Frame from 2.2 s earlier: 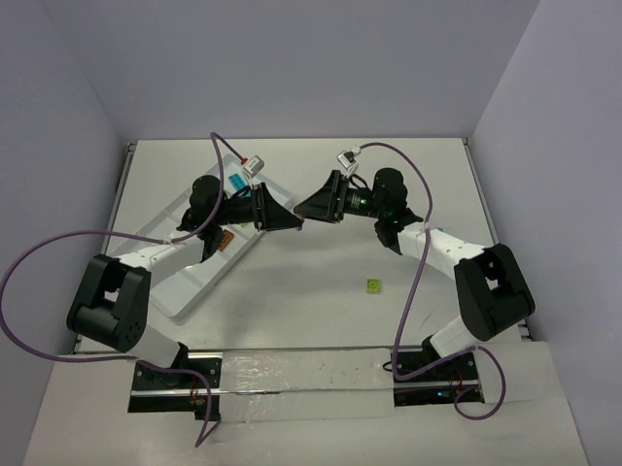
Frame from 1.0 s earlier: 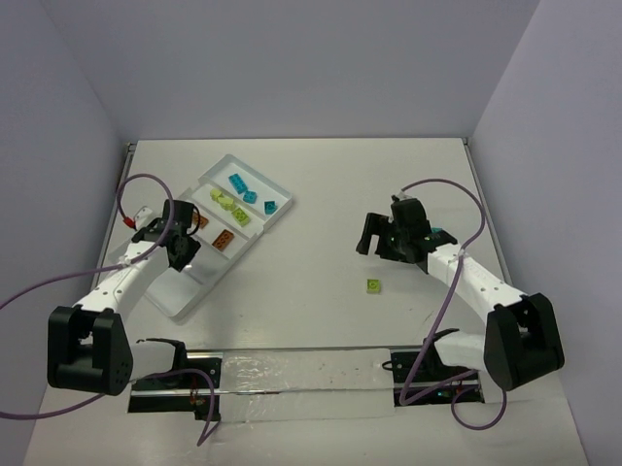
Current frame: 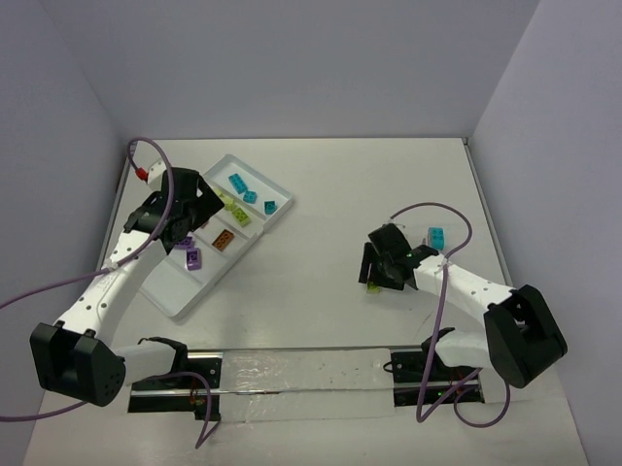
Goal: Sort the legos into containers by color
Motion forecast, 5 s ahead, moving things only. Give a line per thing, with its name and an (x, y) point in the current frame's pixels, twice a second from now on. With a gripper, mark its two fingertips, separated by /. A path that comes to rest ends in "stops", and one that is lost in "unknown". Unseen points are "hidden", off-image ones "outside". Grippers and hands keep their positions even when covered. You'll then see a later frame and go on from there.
lime green square brick: (373, 285) (362, 281) (362, 281) (362, 281) (342, 264) (304, 232) (261, 211) (248, 211) (248, 226) stops
robot's left gripper: (190, 223)/(216, 203) (187, 220)/(214, 200) (181, 218)/(209, 197) (181, 223)/(209, 203) (181, 222)/(209, 202) (178, 223)/(206, 203) (173, 229)/(202, 208) (172, 231)/(201, 210) (172, 230)/(201, 210) (172, 230)/(201, 210) (178, 230)/(207, 210)
robot's right gripper: (362, 280)/(384, 284) (361, 270)/(361, 270) (328, 245)/(352, 247) (343, 271)/(373, 271) (354, 276)/(365, 276) (295, 225)/(307, 224) (247, 203)/(258, 202) (238, 206)/(248, 205) (234, 212)/(254, 210) (235, 210)/(257, 208) (294, 197)/(325, 194)

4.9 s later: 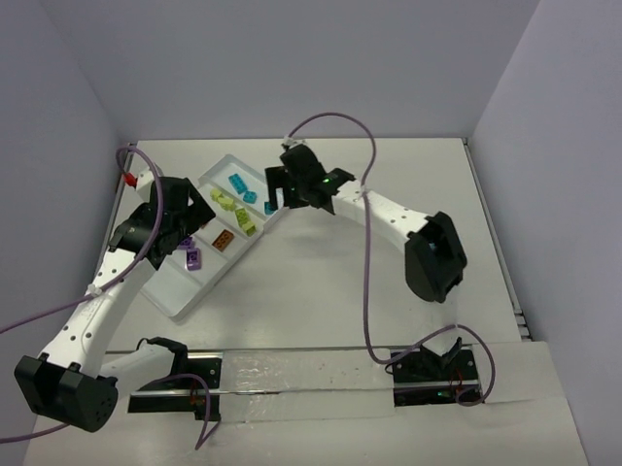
teal rounded printed brick: hidden (436, 238) (436, 238) (436, 238) (436, 238) (434, 238) (429, 237) (379, 214) (343, 207) (324, 211) (312, 217)
purple rounded printed brick: hidden (430, 249) (430, 249) (430, 249) (430, 249) (428, 249) (423, 247) (364, 221) (322, 216) (301, 221) (289, 230)
cream square brick: hidden hidden hidden hidden hidden hidden hidden (357, 210) (330, 210) (310, 215) (299, 223)
robot's left gripper: (176, 230)/(205, 210) (186, 226)/(215, 209) (188, 225)/(218, 208) (190, 225)/(220, 209) (191, 226)/(221, 211) (192, 226)/(222, 211) (192, 225)/(222, 210) (208, 222)/(237, 208) (262, 229)/(281, 222) (282, 230)/(292, 227) (287, 233)/(295, 232)
robot's right gripper: (272, 203)/(301, 198) (380, 203)/(414, 210) (426, 206)/(457, 223) (422, 216)/(452, 232) (425, 220)/(454, 237) (424, 229)/(444, 240) (427, 230)/(438, 236) (375, 205)/(384, 209) (335, 200)/(340, 203) (320, 208)/(322, 208) (313, 212)/(315, 211)

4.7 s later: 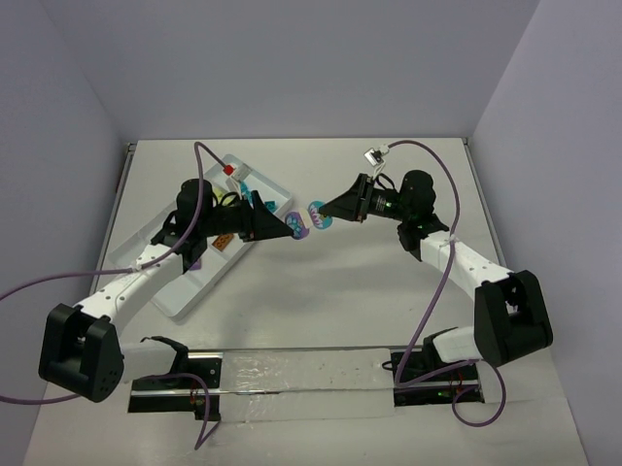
teal rounded printed brick: (320, 215) (307, 219) (310, 216) (324, 212) (332, 215) (334, 217) (335, 218) (336, 218) (328, 217) (316, 219) (308, 223)
purple rounded printed brick: (296, 225) (285, 233) (278, 230) (239, 229) (184, 238) (171, 232) (166, 240) (161, 243) hidden hidden hidden
cream square brick: (306, 218) (294, 225) (297, 221) (312, 215) (322, 220) (324, 223) (325, 224) (326, 224) (316, 221) (304, 224) (296, 230)
robot's left gripper: (283, 232)/(293, 230) (289, 233)/(295, 233) (289, 234)/(292, 234) (246, 222)/(251, 220) (179, 242)/(186, 234) (165, 235)/(172, 226) (160, 242)/(176, 225) (157, 241)/(176, 220) (220, 200)/(241, 190) (276, 220)/(285, 219) (289, 224)/(294, 226)
robot's right gripper: (319, 209)/(321, 209) (308, 212)/(309, 212) (306, 210)/(306, 211) (324, 206)/(327, 209) (331, 208)/(337, 211) (332, 211)/(338, 213) (333, 212)/(340, 215) (333, 212)/(340, 214) (327, 212)/(333, 214) (317, 210)/(318, 211) (306, 218)/(307, 218)

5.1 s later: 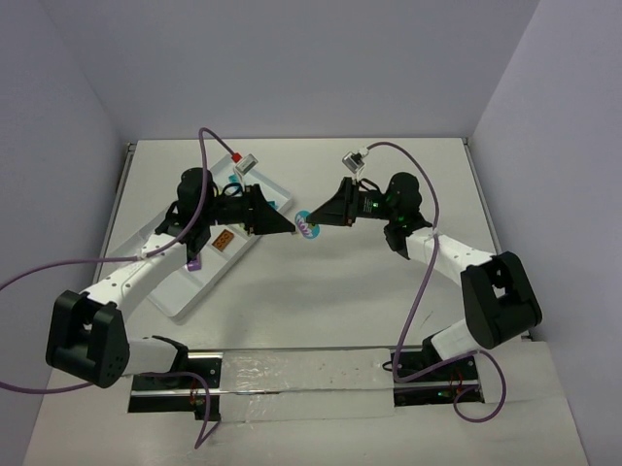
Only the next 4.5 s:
teal rounded printed brick: (307, 224) (306, 225) (310, 212) (310, 210) (308, 210) (306, 209) (297, 193) (276, 177) (264, 181) (268, 191)
cream square brick: (294, 231) (294, 233) (235, 238) (161, 266) (148, 271) (151, 268) (156, 264) stops
robot's left gripper: (290, 225)/(295, 226) (293, 228)/(295, 228) (242, 231)/(247, 229) (149, 264)/(155, 254) (132, 279)/(137, 268) (134, 275)/(145, 258) (134, 269)/(153, 242) (140, 243)/(163, 217) (146, 237)/(170, 212) (144, 225)/(169, 200)
robot's right gripper: (306, 218)/(306, 218) (306, 217)/(305, 218) (310, 205)/(311, 208) (308, 203)/(311, 205) (307, 202)/(311, 205) (302, 204)/(306, 207) (297, 185)/(304, 187) (275, 180)/(284, 182) (257, 175)/(267, 178) (255, 162)/(279, 169)

